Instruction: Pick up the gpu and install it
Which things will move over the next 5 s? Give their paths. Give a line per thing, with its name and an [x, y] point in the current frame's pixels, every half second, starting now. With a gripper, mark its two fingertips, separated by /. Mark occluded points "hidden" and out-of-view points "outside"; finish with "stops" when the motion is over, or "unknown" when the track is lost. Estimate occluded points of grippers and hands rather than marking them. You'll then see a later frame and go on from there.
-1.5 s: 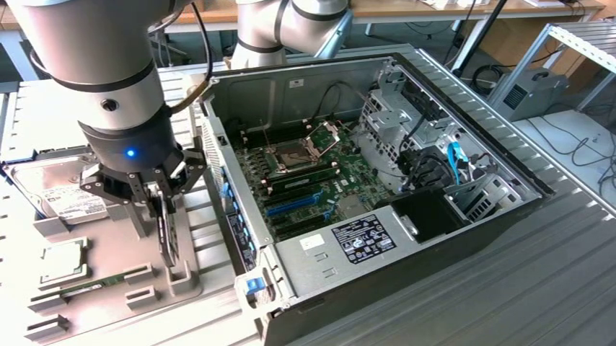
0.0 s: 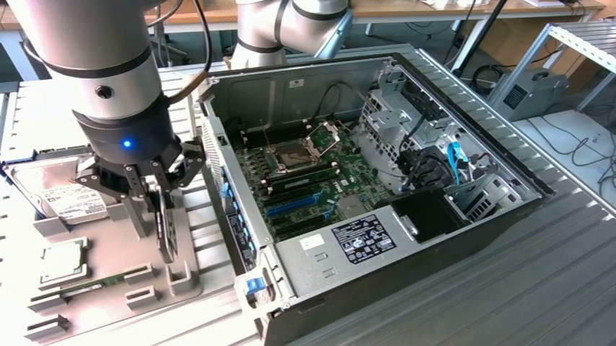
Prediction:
graphics card: [164, 223] [163, 221] [162, 219] [162, 218] [161, 216] [160, 215] [160, 212] [159, 211] [159, 209] stops
gripper: [227, 189]/[216, 190] [227, 186]/[215, 187] [227, 184]/[215, 185] [226, 182]/[215, 183] [226, 180]/[214, 181] [226, 178]/[214, 179] [226, 176]/[214, 177] [225, 173]/[213, 174] [225, 171]/[213, 173] stops

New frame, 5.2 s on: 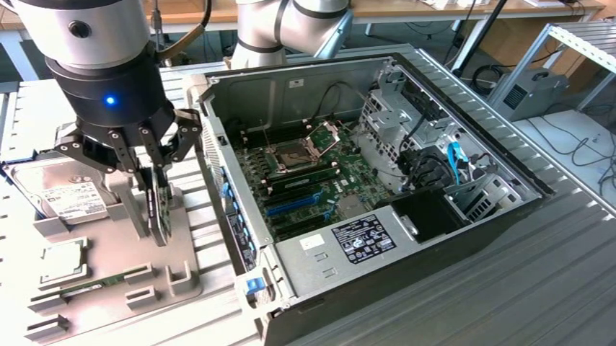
graphics card: [157, 204] [156, 201] [156, 199] [155, 197] [154, 195] [153, 193] [152, 190] [151, 187] [151, 185] [150, 182] [149, 179]
gripper: [225, 166]/[212, 167] [224, 164]/[212, 165] [224, 162]/[211, 163] [224, 160]/[211, 161] [223, 158]/[211, 159] [223, 156]/[210, 157] [223, 153]/[210, 155] [223, 150]/[209, 152] [222, 148]/[209, 149] [222, 146]/[209, 147] [222, 142]/[208, 143]

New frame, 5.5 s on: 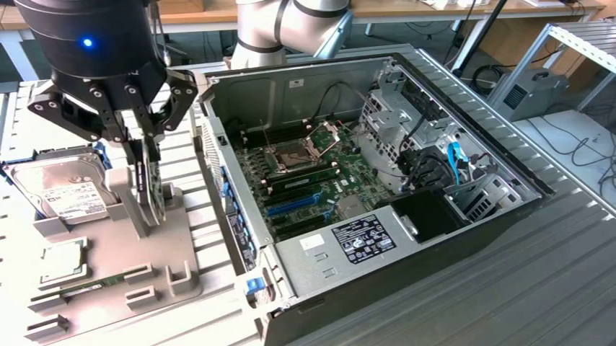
graphics card: [148, 177] [147, 174] [146, 171] [145, 168] [144, 165] [143, 162] [142, 159] [141, 156] [140, 153] [138, 149] [137, 146]
gripper: [221, 140]/[208, 141] [221, 137]/[207, 138] [221, 134]/[207, 135] [220, 131]/[206, 132] [220, 127]/[206, 128] [219, 125]/[205, 125] [219, 118]/[204, 119] [218, 115]/[204, 116] [218, 112]/[203, 113] [217, 108]/[203, 109] [217, 105]/[202, 106]

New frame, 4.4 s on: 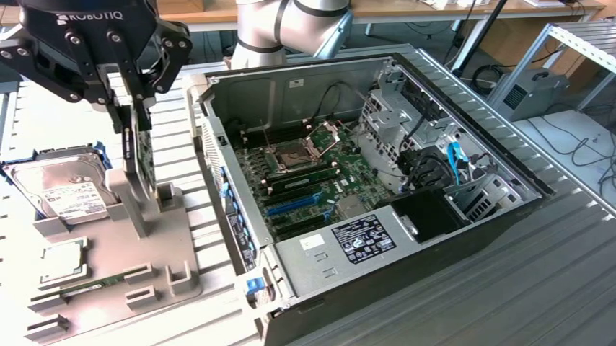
graphics card: [139, 150] [137, 147] [136, 143] [135, 140] [134, 136] [132, 133] [131, 129] [129, 125] [128, 121] [126, 117] [125, 114]
gripper: [218, 109]/[203, 110] [217, 106]/[202, 107] [217, 103]/[202, 104] [217, 100]/[201, 100] [216, 96]/[201, 97] [216, 92]/[200, 93] [215, 89]/[199, 89] [215, 85]/[199, 86] [214, 81]/[198, 82] [214, 78]/[198, 78] [214, 75]/[197, 76]

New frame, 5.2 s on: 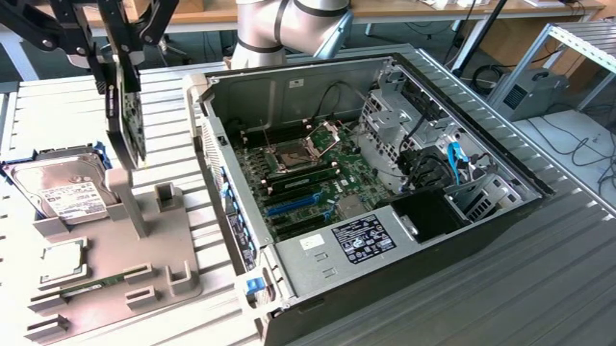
graphics card: [125, 112] [141, 115] [164, 119] [197, 124] [214, 126] [220, 126] [228, 126] [235, 126] [242, 126] [248, 126] [254, 126]
gripper: [213, 73]/[197, 74] [212, 65]/[196, 65] [243, 88]/[228, 89] [277, 97]/[263, 98] [282, 98]/[268, 99] [287, 99]/[273, 100] [292, 99]/[278, 100] [298, 100]/[284, 101] [305, 100]/[292, 101] [310, 101]/[298, 101] [316, 101]/[303, 102]

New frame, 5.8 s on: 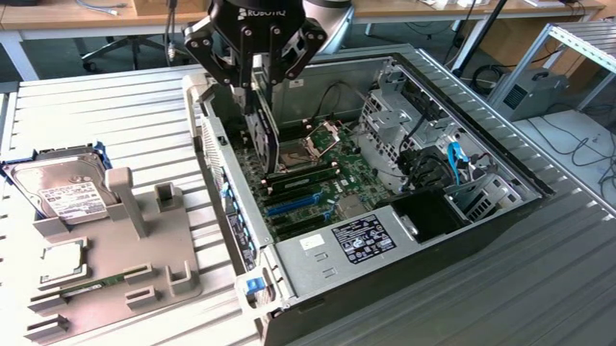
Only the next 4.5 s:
graphics card: [263, 127] [266, 127] [269, 128] [272, 128] [275, 129] [278, 129] [281, 130] [283, 130] [286, 130] [289, 131]
gripper: [321, 102]/[309, 103] [324, 103]/[312, 103] [327, 103]/[315, 104] [329, 103]/[317, 104] [332, 104]/[320, 105] [335, 105]/[322, 105] [336, 106]/[324, 107] [339, 107]/[327, 108] stops

